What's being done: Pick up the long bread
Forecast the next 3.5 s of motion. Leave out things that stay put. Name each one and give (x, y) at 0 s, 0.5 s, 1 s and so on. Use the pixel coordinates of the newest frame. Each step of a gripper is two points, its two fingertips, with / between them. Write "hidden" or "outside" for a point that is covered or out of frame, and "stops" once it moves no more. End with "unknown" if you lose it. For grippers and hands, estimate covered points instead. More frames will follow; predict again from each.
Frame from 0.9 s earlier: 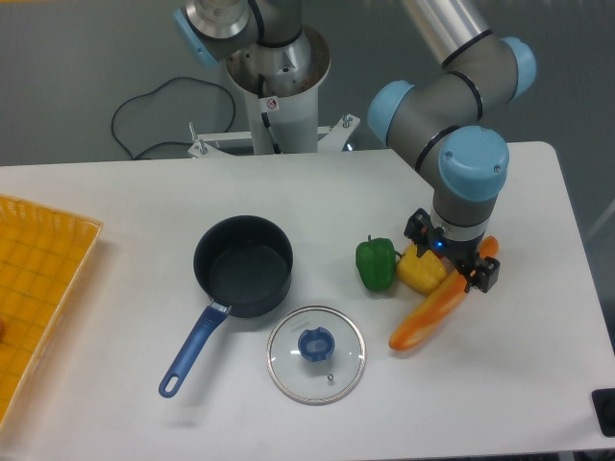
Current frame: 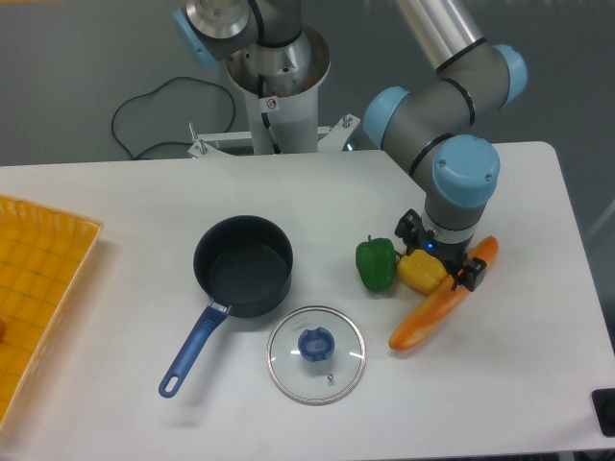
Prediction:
gripper: (454, 284)/(412, 252) (456, 291)/(415, 259) (488, 288)/(444, 260) (503, 286)/(459, 259) (491, 291)/(452, 266) (481, 289)/(456, 273) (471, 282)/(466, 278) (477, 270)/(473, 267)

